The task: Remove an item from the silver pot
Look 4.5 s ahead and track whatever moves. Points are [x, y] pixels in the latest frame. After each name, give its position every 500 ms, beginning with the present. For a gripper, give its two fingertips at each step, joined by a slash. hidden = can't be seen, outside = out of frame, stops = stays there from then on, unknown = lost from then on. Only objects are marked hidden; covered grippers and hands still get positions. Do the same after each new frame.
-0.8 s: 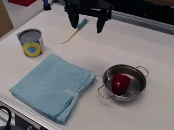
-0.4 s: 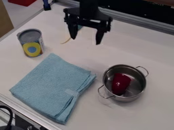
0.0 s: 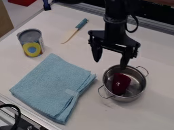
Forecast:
red toy fruit half: [121, 83] [121, 83] [121, 83] [122, 84] [121, 85] [129, 67] [136, 50] [140, 46] [141, 50] [141, 54]
black robot gripper: [97, 62]/[123, 69] [110, 75]/[136, 82] [113, 80]/[139, 87] [109, 85]/[135, 92] [108, 87]/[135, 94] [116, 70]/[141, 74] [125, 53]/[147, 53] [127, 45]/[148, 44] [126, 43]/[147, 43] [125, 42]/[146, 42]

